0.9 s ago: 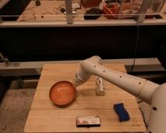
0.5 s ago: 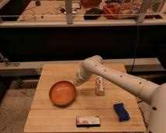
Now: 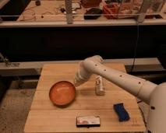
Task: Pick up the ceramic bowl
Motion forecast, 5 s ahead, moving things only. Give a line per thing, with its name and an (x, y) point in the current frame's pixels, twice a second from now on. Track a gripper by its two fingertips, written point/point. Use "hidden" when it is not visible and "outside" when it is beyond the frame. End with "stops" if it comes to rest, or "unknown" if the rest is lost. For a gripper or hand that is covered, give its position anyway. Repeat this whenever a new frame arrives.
robot's right gripper: (79, 86)/(73, 86) (79, 86)/(74, 86) (78, 86)/(74, 86) (77, 85)/(74, 85) (78, 85)/(73, 85) (77, 85)/(73, 85) (77, 84)/(72, 84) (77, 84)/(70, 84) (76, 84)/(70, 84) (75, 84)/(72, 84) (79, 85)/(69, 85)

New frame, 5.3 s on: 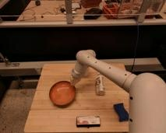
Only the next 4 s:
orange-brown ceramic bowl: (63, 94) (63, 94) (63, 94) (63, 94) (62, 93) (62, 92) (62, 91) (63, 89) (63, 88)
robot's right gripper: (80, 84)/(67, 85) (78, 86)/(69, 86) (80, 86)/(66, 87) (79, 87)/(68, 88) (80, 87)/(70, 88) (76, 88)/(73, 89) (76, 85)/(75, 85) (76, 83)/(75, 83) (76, 82)/(75, 82)

